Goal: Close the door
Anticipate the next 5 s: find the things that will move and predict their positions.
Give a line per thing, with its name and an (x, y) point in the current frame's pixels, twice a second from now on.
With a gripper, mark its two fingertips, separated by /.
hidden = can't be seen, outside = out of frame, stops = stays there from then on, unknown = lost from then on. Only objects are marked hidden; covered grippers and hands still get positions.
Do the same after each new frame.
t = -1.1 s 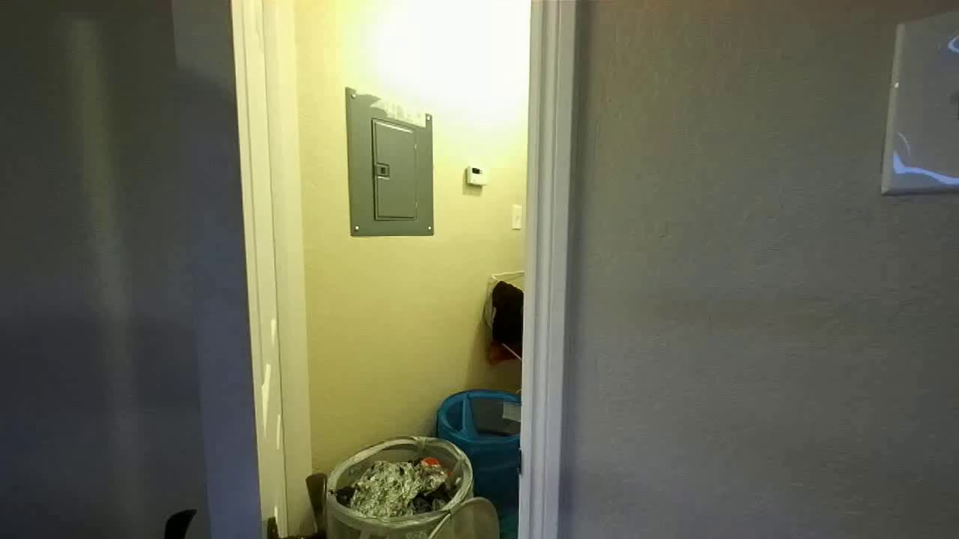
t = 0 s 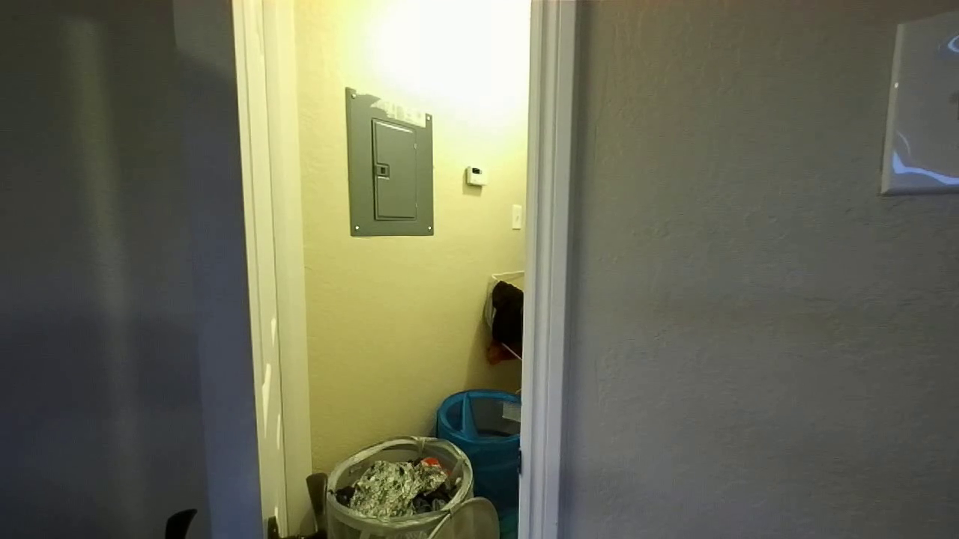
white paneled door: (232, 269) (232, 269) (232, 269) (232, 269) (232, 269) (232, 269) (241, 269) (256, 269) (286, 269) (315, 269) (342, 269)
black robot gripper: outside outside (45, 361)/(36, 337) (73, 334)/(63, 313) (73, 326)/(71, 301) (104, 304)/(109, 279) (161, 282)/(163, 263) (210, 275)/(206, 260) (261, 274)/(253, 261) (306, 273)/(297, 261) (350, 271)/(341, 259)

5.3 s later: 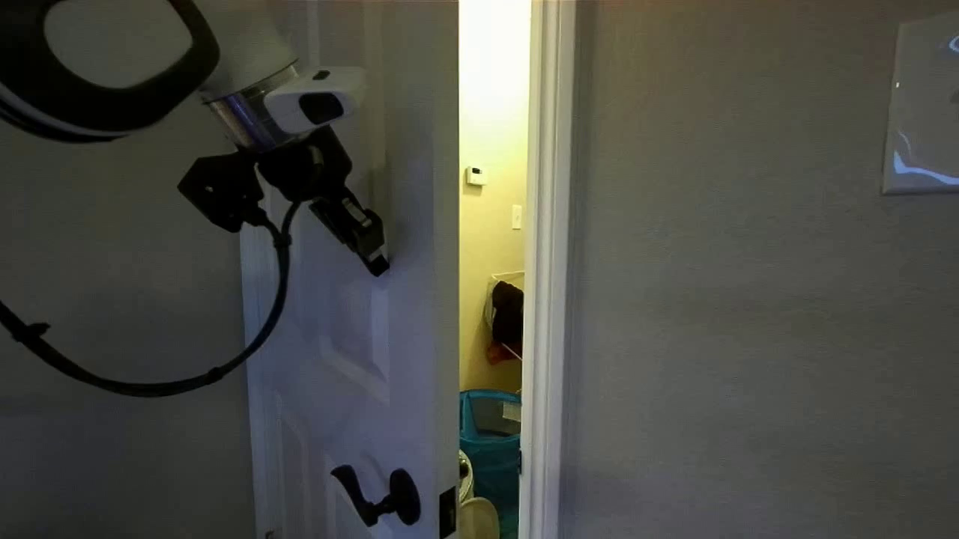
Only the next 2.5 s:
white paneled door: (360, 269) (373, 269) (386, 269) stops
black robot gripper: (379, 269)/(370, 258) (410, 265)/(395, 253) (441, 260)/(421, 249) (452, 260)/(433, 249) (433, 270)/(412, 258) (342, 306)/(307, 287)

